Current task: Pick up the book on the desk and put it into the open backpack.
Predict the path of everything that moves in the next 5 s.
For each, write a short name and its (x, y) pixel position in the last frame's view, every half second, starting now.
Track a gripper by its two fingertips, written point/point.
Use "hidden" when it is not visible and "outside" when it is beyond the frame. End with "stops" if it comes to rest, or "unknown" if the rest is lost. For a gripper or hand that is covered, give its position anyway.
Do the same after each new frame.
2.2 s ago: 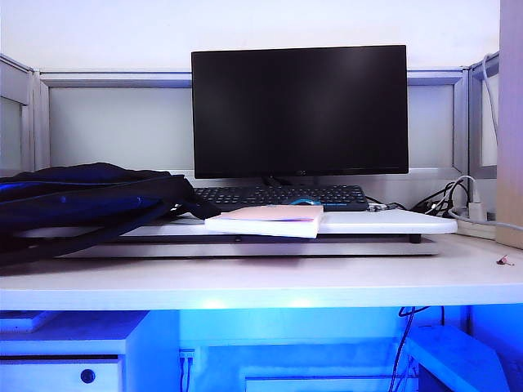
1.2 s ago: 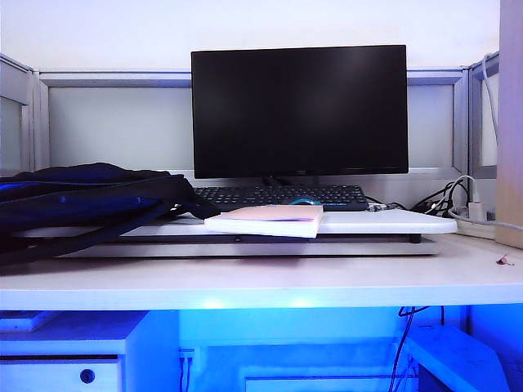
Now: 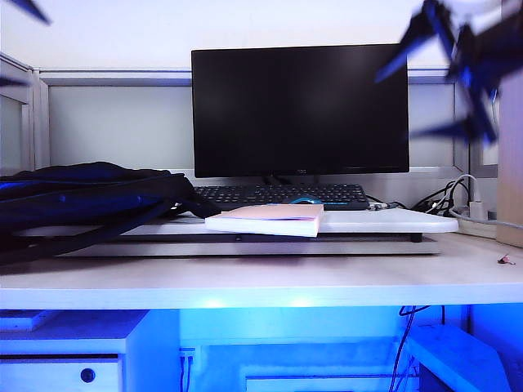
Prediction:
pink-covered book: (265, 220) (265, 220) (265, 219) (263, 214) (262, 198) (262, 183) (221, 145) (190, 141) (166, 155) (134, 165) (133, 188)
dark backpack: (88, 206) (88, 206) (88, 206) (88, 205) (88, 200) (88, 195) (90, 188) (95, 178) (98, 171) (97, 173) (96, 177)
robot's left gripper: (32, 84)/(50, 24) (16, 121)/(38, 65) (21, 150)/(46, 96) (40, 176)/(65, 123) (50, 193)/(76, 142) (87, 181)/(88, 178) (106, 136)/(106, 133) (104, 75)/(104, 72) (118, 78)/(117, 76) (124, 81)/(123, 78) (131, 72)/(129, 59)
robot's right gripper: (375, 75)/(400, 134) (334, 166)/(355, 223) (290, 193)/(302, 248) (290, 211)/(291, 219) (290, 210)/(291, 218) (287, 191)/(288, 199) (264, 133)/(264, 142) (226, 132)/(228, 140) (174, 135)/(175, 143) (143, 167)/(144, 175) (163, 145)/(173, 190)

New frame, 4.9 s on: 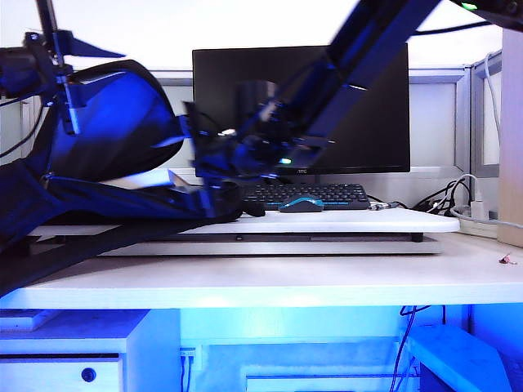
pink-covered book: (133, 186) (134, 202) stops
dark backpack: (96, 175) (95, 191) (95, 197) (95, 194) (94, 197) stops
robot's left gripper: (132, 70)/(130, 56) (146, 128)/(141, 69) (150, 155)/(150, 93) (158, 106)/(157, 43) (152, 43)/outside outside outside outside outside outside outside
robot's right gripper: (153, 145)/(161, 189) (205, 129)/(217, 171) (211, 130)/(224, 171) (237, 120)/(259, 154) (267, 83)/(297, 111) outside/(343, 3) outside outside outside outside outside

